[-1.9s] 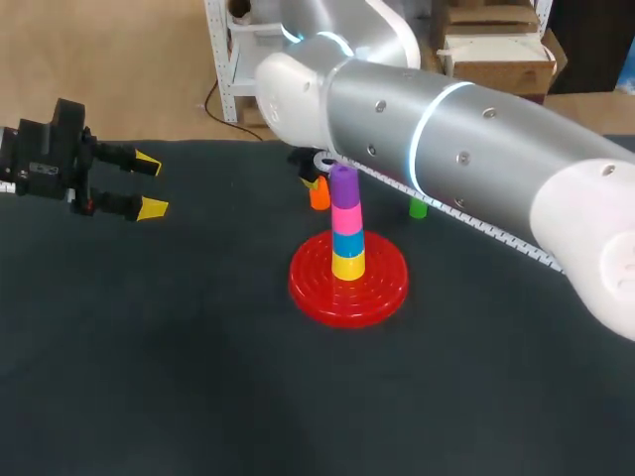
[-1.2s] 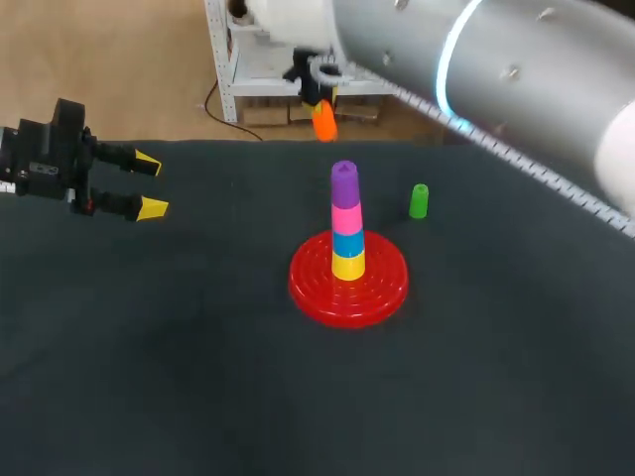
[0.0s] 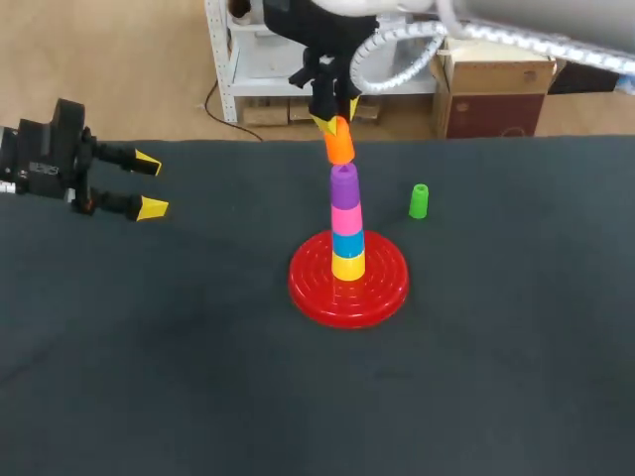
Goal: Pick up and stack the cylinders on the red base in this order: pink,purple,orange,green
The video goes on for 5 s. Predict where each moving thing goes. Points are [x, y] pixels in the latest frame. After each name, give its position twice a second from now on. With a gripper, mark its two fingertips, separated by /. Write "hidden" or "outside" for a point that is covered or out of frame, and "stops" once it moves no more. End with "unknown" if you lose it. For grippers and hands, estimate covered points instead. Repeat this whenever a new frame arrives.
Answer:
orange cylinder: [338, 141] [344, 126] [347, 127] [350, 138] [349, 143] [346, 149] [352, 160] [351, 156] [352, 153] [352, 150] [348, 147]
robot's right gripper: [331, 131]/[343, 120] [340, 119]/[352, 111] [352, 119]/[362, 113] [351, 125]/[361, 120] [339, 125]/[348, 119] [338, 133]/[349, 126] [344, 148]/[357, 139] [341, 146]/[355, 135] [348, 138]/[362, 129] stops

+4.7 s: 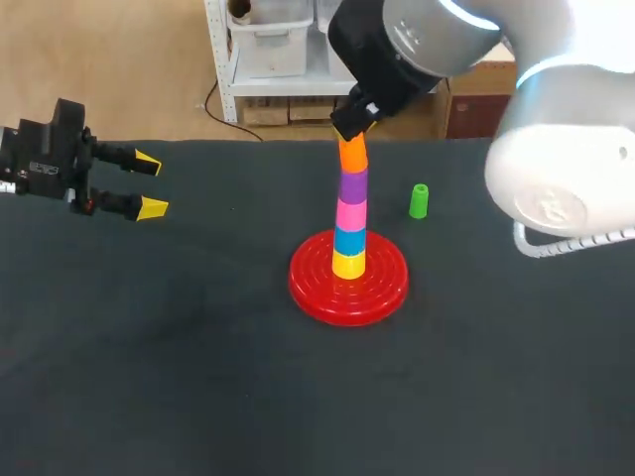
orange cylinder: [352, 149] [345, 146] [337, 142] [338, 145] [342, 150] stops
green cylinder: [419, 201] [419, 201] [419, 201] [419, 201] [419, 201] [419, 201] [419, 201] [419, 201] [419, 201] [409, 171] [387, 142]
robot's right gripper: [345, 136]/[359, 126] [348, 147]/[363, 138] [345, 151]/[352, 146] [375, 132]/[411, 107] [450, 154]/[493, 130] [422, 180]/[456, 159] [401, 201]/[437, 179] [415, 201]/[437, 188] [421, 199]/[431, 193] [413, 174]/[422, 167] [394, 97]/[397, 86]

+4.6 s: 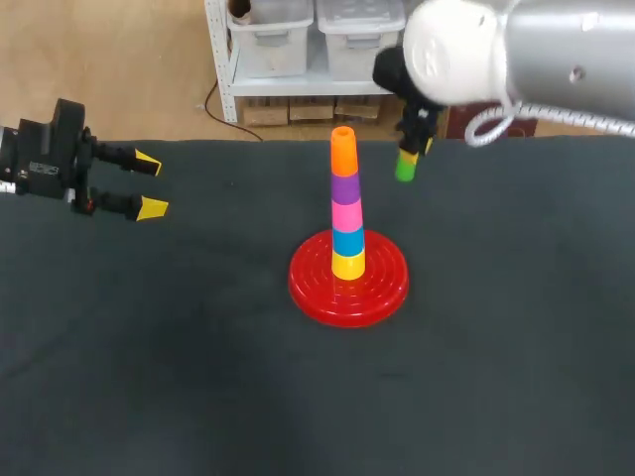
green cylinder: [407, 164] [382, 136] [356, 109] [341, 101] [332, 105] [343, 116] [345, 121] stops
robot's right gripper: [410, 158]/[418, 150] [390, 84]/[392, 72] [363, 88]/[365, 75] [339, 83]/[341, 71] [329, 92]/[333, 83] [348, 110]/[353, 100] [351, 106]/[356, 96] [351, 114]/[355, 104] [346, 121]/[350, 111] [339, 126]/[344, 116] [366, 123]/[392, 90]

